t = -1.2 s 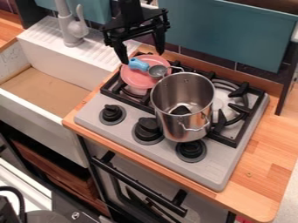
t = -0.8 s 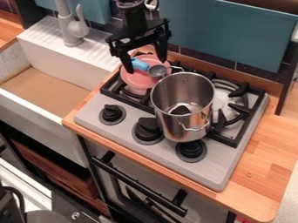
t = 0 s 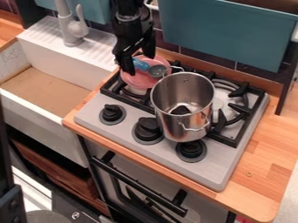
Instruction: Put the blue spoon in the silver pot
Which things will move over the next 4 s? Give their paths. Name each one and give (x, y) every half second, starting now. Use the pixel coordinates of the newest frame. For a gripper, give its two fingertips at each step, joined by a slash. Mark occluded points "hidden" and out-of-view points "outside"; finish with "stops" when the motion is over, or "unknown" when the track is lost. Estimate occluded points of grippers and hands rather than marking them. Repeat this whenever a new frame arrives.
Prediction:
blue-handled spoon: (148, 68) (149, 66) (150, 64) (155, 50) (162, 44) (176, 69) (183, 88) (183, 101) (181, 109)
black robot gripper: (132, 75)/(151, 58) (136, 72)/(150, 58) (140, 70)/(149, 58) (147, 57)/(154, 47) (153, 51)/(162, 41) (166, 76)/(176, 65) (169, 87)/(184, 78) (167, 88)/(191, 76) (159, 70)/(189, 54)

